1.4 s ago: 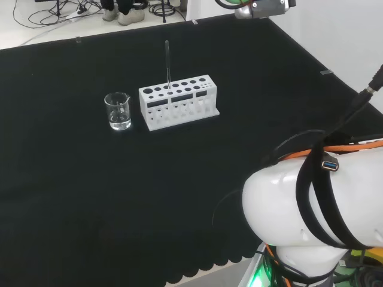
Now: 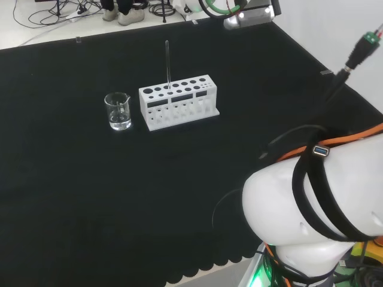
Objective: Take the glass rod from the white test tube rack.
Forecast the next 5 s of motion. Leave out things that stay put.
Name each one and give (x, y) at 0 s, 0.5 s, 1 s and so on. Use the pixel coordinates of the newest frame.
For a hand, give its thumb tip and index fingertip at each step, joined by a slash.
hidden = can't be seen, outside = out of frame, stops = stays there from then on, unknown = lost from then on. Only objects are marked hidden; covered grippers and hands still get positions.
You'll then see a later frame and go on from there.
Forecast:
five-fingered robot hand: (176, 6)/(180, 1) (172, 12)/(176, 4) (168, 19)/(173, 8) (164, 25)/(170, 11) (158, 37)/(165, 22) (154, 47)/(162, 33) (154, 52)/(162, 40) (157, 54)/(164, 43) (160, 56)/(167, 46) (165, 57)/(168, 48) (165, 55)/(164, 47)

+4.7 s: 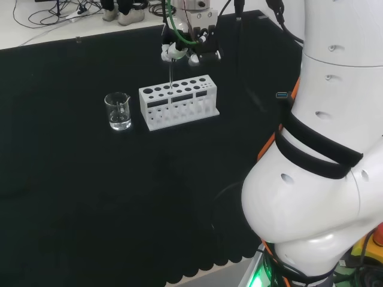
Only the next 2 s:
clear glass rod: (171, 77) (169, 74) (163, 66) (161, 55) (165, 45)
five-fingered robot hand: (166, 57)/(168, 49) (164, 52)/(161, 44) (157, 39)/(155, 31) (155, 27)/(155, 20) (159, 17)/(157, 10)

